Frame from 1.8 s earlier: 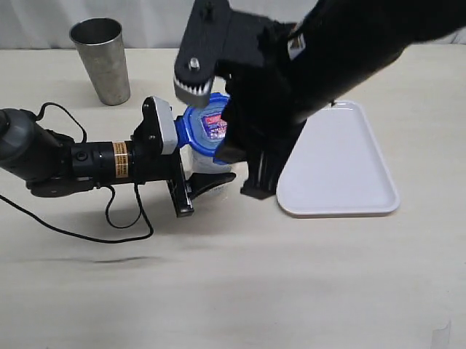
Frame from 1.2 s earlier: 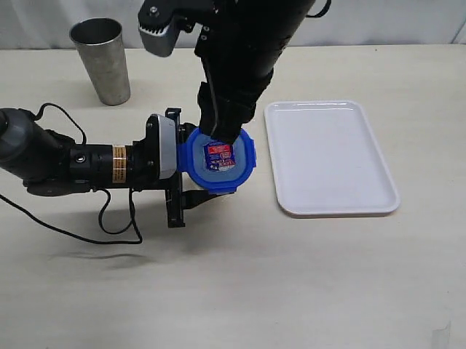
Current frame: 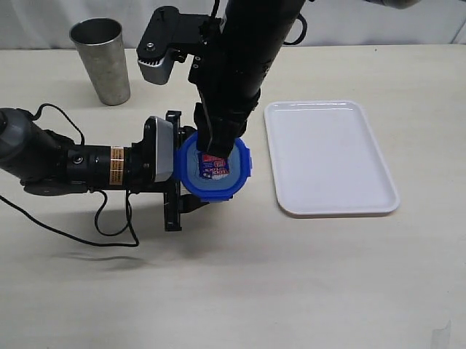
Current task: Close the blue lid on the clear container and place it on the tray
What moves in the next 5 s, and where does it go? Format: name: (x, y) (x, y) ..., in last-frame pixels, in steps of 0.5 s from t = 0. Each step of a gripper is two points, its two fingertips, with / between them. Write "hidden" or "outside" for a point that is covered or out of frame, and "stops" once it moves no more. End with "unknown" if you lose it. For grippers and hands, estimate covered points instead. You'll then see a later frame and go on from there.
clear plastic container: (208, 177) (206, 180) (208, 171) (208, 159) (208, 158) (208, 157) (208, 155) (207, 153) stops
blue snap lid: (213, 167) (212, 172) (216, 155) (225, 126) (230, 123) (230, 121) (231, 118) (231, 117) (226, 111) (225, 113) (223, 115)
robot's left gripper: (233, 149)/(235, 195) (234, 151)/(234, 199) (229, 145)/(235, 191) (222, 140)/(232, 179) (221, 141)/(232, 179) (219, 140)/(231, 177) (218, 138)/(231, 174) (217, 138)/(230, 173) stops
robot's right gripper: (207, 167)/(210, 141) (205, 175)/(210, 151) (218, 144)/(226, 121) (251, 127)/(260, 107) (262, 127)/(275, 110) (245, 82)/(267, 71) (184, 107)/(217, 93) (189, 119)/(216, 104) (184, 123)/(206, 106) (191, 127)/(211, 107) (165, 89)/(190, 69)

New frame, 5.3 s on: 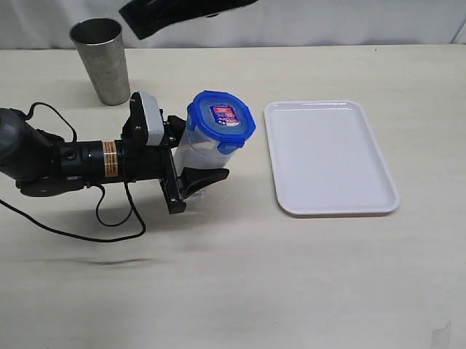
robot's right gripper: outside (323, 10)/(328, 4) outside outside outside outside outside outside outside stops

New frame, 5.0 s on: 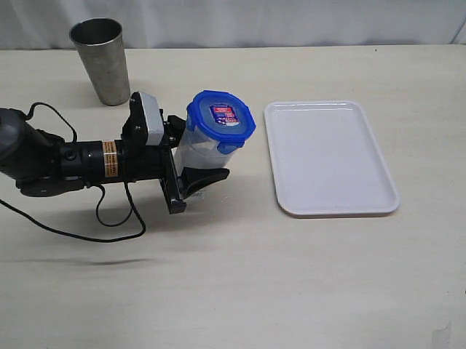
clear plastic container: (206, 151) (206, 151) (206, 152) (204, 140) (275, 118) (265, 102) (260, 100) (287, 106) (335, 107) (359, 116) (344, 122)
blue snap lid: (222, 116) (222, 116) (222, 117) (218, 103) (307, 96) (312, 100) (293, 106) hidden hidden (380, 76) (358, 80)
robot's left gripper: (216, 134)/(229, 171) (216, 134)/(229, 171) (217, 136)/(230, 173) (214, 124)/(230, 159) (279, 104)/(292, 143) (270, 86)/(271, 128) (259, 72)/(247, 114) (287, 69)/(268, 110) (342, 96)/(357, 138) (374, 98)/(402, 128) (348, 105)/(377, 131)

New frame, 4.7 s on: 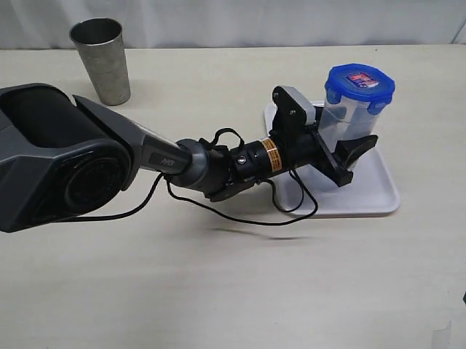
clear plastic container: (346, 125) (343, 121) (341, 129) (338, 134) (339, 133) (336, 132) (332, 132) stops
blue snap lid: (360, 83) (357, 79) (355, 87) (352, 94) (353, 93) (350, 92) (345, 92) stops
robot's left gripper: (350, 111)/(379, 136) (347, 106)/(377, 131) (342, 111)/(373, 137) (338, 109)/(377, 144) (334, 121)/(369, 159) (326, 117)/(361, 157) (315, 107)/(350, 149) (300, 120)/(335, 163) (238, 90)/(277, 134) (109, 53)/(172, 94) outside/(63, 55)

